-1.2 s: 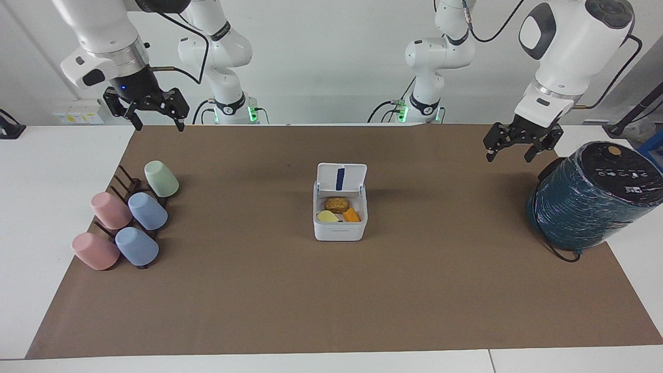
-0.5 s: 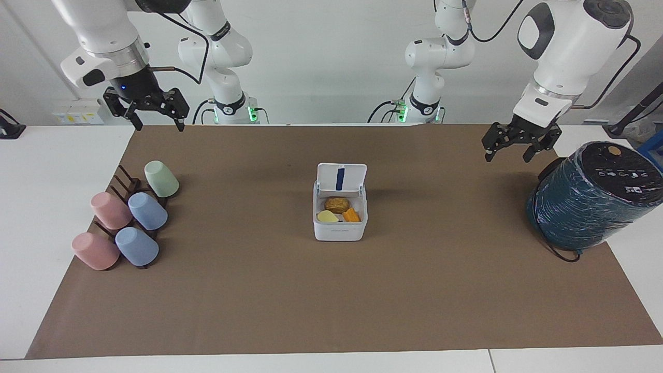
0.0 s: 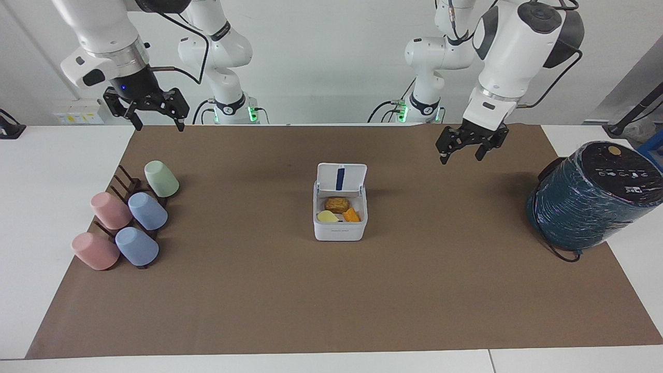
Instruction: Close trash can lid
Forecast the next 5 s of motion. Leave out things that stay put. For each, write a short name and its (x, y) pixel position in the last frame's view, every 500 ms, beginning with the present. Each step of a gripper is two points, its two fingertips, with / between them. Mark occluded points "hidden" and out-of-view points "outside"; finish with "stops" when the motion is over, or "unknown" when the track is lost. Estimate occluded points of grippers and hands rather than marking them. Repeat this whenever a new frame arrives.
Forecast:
white trash can lid: (341, 177) (341, 177) (341, 177) (341, 177) (341, 177) (341, 181) (340, 186) (340, 190) (340, 194) (340, 201) (340, 201)
robot's left gripper: (444, 162)/(476, 158) (420, 165)/(427, 161) (405, 157)/(405, 157) (377, 154)/(377, 153) (353, 158)/(353, 158) (347, 169)/(348, 168) (343, 187)/(344, 187) (342, 194)/(342, 194) (343, 199)/(343, 199) (341, 210)/(341, 209) (341, 210)/(341, 210)

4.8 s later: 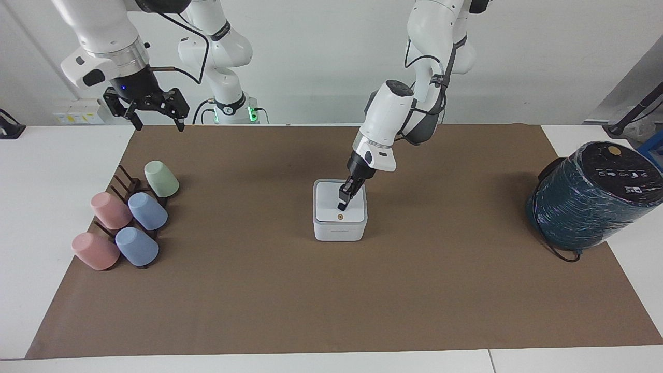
robot's left gripper: (341, 210)/(341, 210) (341, 211)/(341, 211) (340, 212)/(340, 211) (339, 212)/(340, 211) (347, 210)/(348, 210) (399, 198)/(399, 198) (470, 179)/(471, 179) (497, 170)/(499, 170) (496, 168)/(505, 168) (486, 166)/(522, 165) (486, 166)/(522, 166)

